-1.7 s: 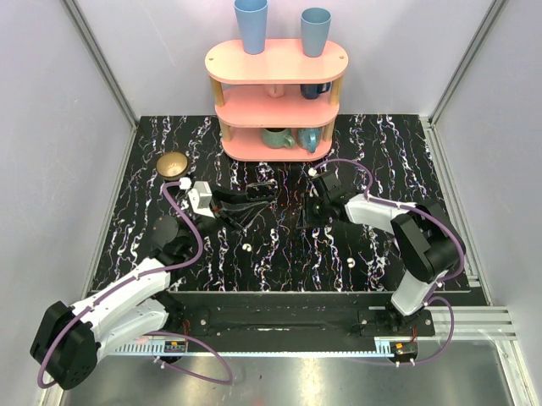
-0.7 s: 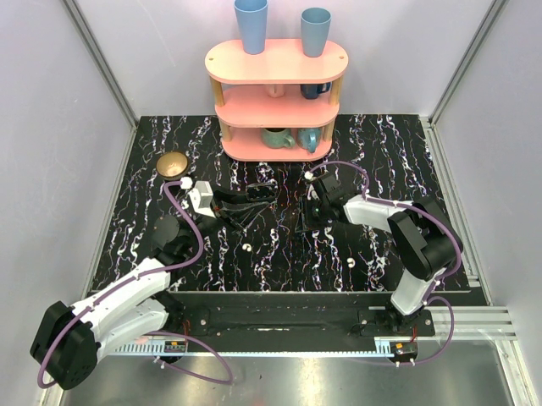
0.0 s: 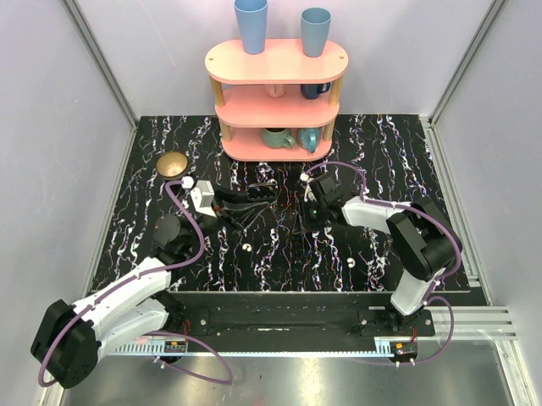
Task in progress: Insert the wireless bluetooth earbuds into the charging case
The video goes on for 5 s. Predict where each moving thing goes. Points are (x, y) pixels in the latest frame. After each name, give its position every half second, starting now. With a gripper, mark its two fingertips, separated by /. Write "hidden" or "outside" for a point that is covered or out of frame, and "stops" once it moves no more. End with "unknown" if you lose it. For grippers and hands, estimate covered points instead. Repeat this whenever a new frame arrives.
black charging case: (262, 190) (262, 190) (263, 190) (263, 190) (263, 190) (263, 190) (263, 189) (263, 186) (263, 182) (261, 181) (258, 180)
right gripper: (293, 233)/(300, 234) (292, 233)/(299, 235) (292, 234)/(299, 235) (292, 234)/(299, 236) (293, 235)/(300, 237) (297, 237)/(304, 239) (302, 231)/(308, 233) (308, 194)/(312, 196) (312, 168)/(315, 171) (311, 170)/(314, 174) (309, 179)/(313, 184)

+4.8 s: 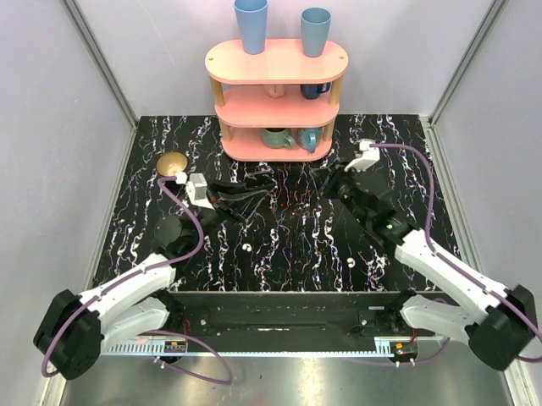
black charging case: (259, 179) (255, 181) (251, 183) (251, 183) (252, 183) (252, 183) (253, 184) (257, 184) (260, 181) (246, 180) (238, 183)
left gripper: (267, 185)/(269, 192) (262, 187)/(265, 194) (258, 188)/(261, 195) (259, 188)/(261, 195) (259, 188)/(262, 195) (259, 188)/(262, 196) (260, 189)/(262, 196) (264, 189)/(266, 196) (266, 187)/(269, 194) (253, 185)/(257, 191) (245, 186)/(249, 193)
right gripper: (310, 171)/(313, 176) (307, 198)/(312, 202) (305, 223)/(311, 226) (304, 224)/(310, 226) (302, 225)/(309, 227) (303, 225)/(310, 227) (304, 219)/(310, 222) (304, 188)/(308, 193) (299, 164)/(302, 167) (298, 181)/(303, 185) (298, 201)/(304, 204)

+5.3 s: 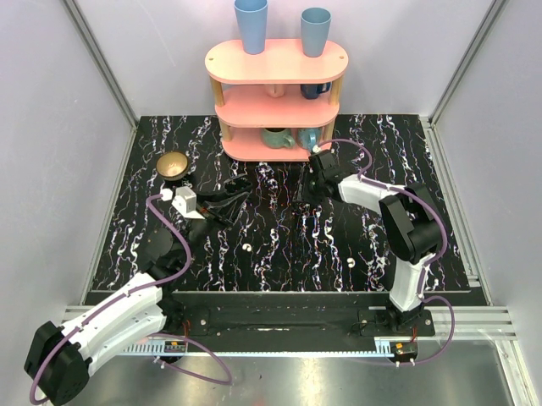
black charging case: (237, 184) (237, 184) (237, 184) (240, 184) (243, 184) (252, 183) (263, 182) (248, 180) (241, 183) stops
left gripper: (245, 187)/(249, 194) (245, 187)/(249, 194) (245, 187)/(249, 194) (247, 187)/(252, 193) (251, 187)/(255, 193) (259, 186)/(263, 193) (269, 185)/(273, 193) (255, 183)/(260, 190) (248, 187)/(253, 193) stops
right gripper: (296, 201)/(303, 204) (296, 205)/(303, 207) (296, 206)/(302, 208) (296, 193)/(301, 195) (297, 176)/(300, 179) (287, 174)/(290, 177) (274, 176)/(276, 179) (306, 187)/(310, 192) (330, 227)/(335, 231) (332, 240)/(338, 244) (331, 235)/(337, 239)

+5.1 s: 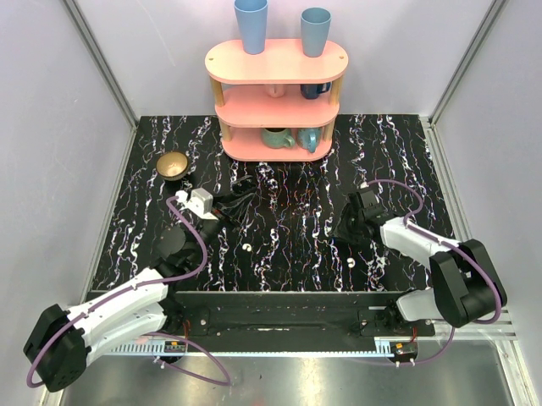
black charging case: (243, 184) (244, 185) (245, 186) (246, 186) (249, 188) (265, 197) (284, 209) (291, 215) (293, 219) (295, 220) (293, 216)
left gripper: (250, 188)/(254, 194) (250, 188)/(255, 194) (251, 189)/(256, 195) (252, 190)/(257, 196) (255, 191)/(259, 198) (270, 201)/(272, 209) (289, 213)/(288, 223) (296, 218)/(294, 227) stops
right gripper: (331, 234)/(336, 239) (331, 234)/(336, 238) (328, 227)/(333, 231) (326, 218)/(330, 222) (322, 208)/(326, 211) (302, 180)/(305, 182) (294, 192)/(297, 195) (289, 210)/(291, 212) (286, 215)/(289, 217) (284, 216)/(287, 217) (284, 203)/(283, 212)

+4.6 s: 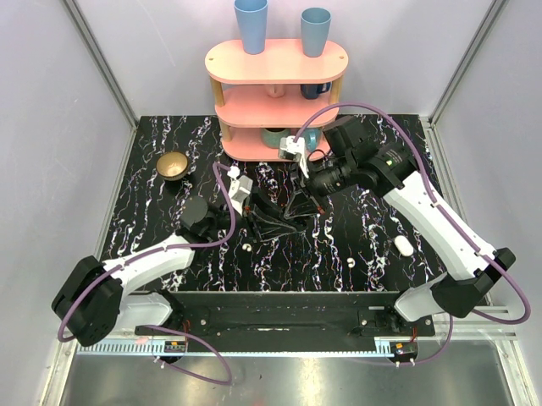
black charging case: (295, 220) (292, 214) (290, 209) (283, 204) (275, 200) (272, 199) (271, 201) (270, 202) (263, 196) (245, 192) (235, 193)
left gripper: (299, 222)/(297, 231) (297, 217)/(296, 226) (295, 211)/(294, 221) (289, 206)/(288, 215) (281, 202)/(280, 211) (278, 200)/(277, 210) (278, 203)/(277, 213) (277, 204)/(277, 214) (269, 199)/(270, 207) (251, 195)/(254, 203) (242, 195)/(246, 202)
right gripper: (284, 216)/(286, 217) (284, 198)/(282, 210) (284, 181)/(277, 203) (292, 163)/(276, 188) (290, 172)/(273, 196) (287, 178)/(272, 202) (290, 173)/(271, 199) (290, 166)/(267, 194) (288, 157)/(276, 179) (295, 150)/(302, 158) (269, 178)/(276, 183)

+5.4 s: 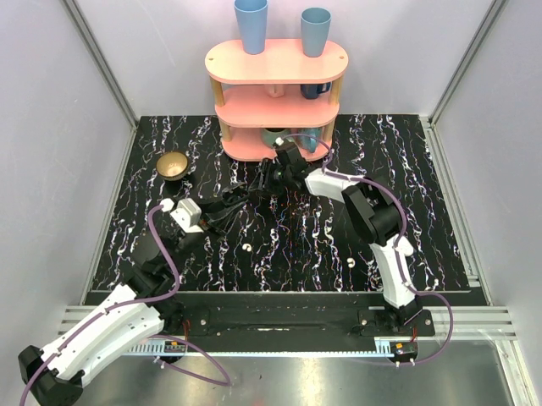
black charging case: (234, 194) (233, 194) (233, 194) (234, 194) (235, 193) (236, 193) (234, 192) (227, 185) (227, 182) stops
left gripper: (240, 195)/(246, 203) (240, 195)/(245, 203) (240, 195)/(245, 203) (240, 195)/(246, 203) (241, 195)/(246, 203) (242, 195)/(247, 202) (240, 194)/(245, 201) (230, 187)/(237, 192) (226, 181)/(234, 186) stops
right gripper: (252, 186)/(258, 192) (253, 192)/(260, 197) (251, 194)/(257, 198) (252, 195)/(258, 199) (249, 195)/(256, 199) (248, 196)/(254, 200) (250, 199)/(257, 202) (262, 186)/(269, 190) (273, 163)/(277, 167) (268, 156)/(272, 160) (254, 159)/(257, 163)

